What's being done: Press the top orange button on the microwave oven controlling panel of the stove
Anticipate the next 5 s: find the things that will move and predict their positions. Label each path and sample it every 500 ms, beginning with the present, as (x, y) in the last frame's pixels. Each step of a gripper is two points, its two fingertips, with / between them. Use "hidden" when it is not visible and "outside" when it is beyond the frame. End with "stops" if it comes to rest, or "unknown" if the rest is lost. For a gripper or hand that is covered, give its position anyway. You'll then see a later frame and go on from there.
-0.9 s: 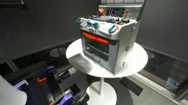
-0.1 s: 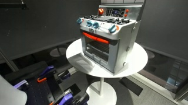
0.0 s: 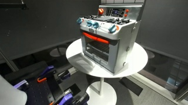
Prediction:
black robot gripper: outside outside outside outside outside (121, 5)/(129, 4) (122, 7)/(131, 6) (124, 9)/(132, 9) (125, 11)/(133, 11) stops

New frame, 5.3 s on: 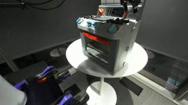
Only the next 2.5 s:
black robot gripper: (126, 12)/(135, 13) (127, 12)/(136, 13) (126, 11)/(135, 13) (123, 10)/(132, 9) (113, 7)/(122, 7) (102, 4)/(112, 5)

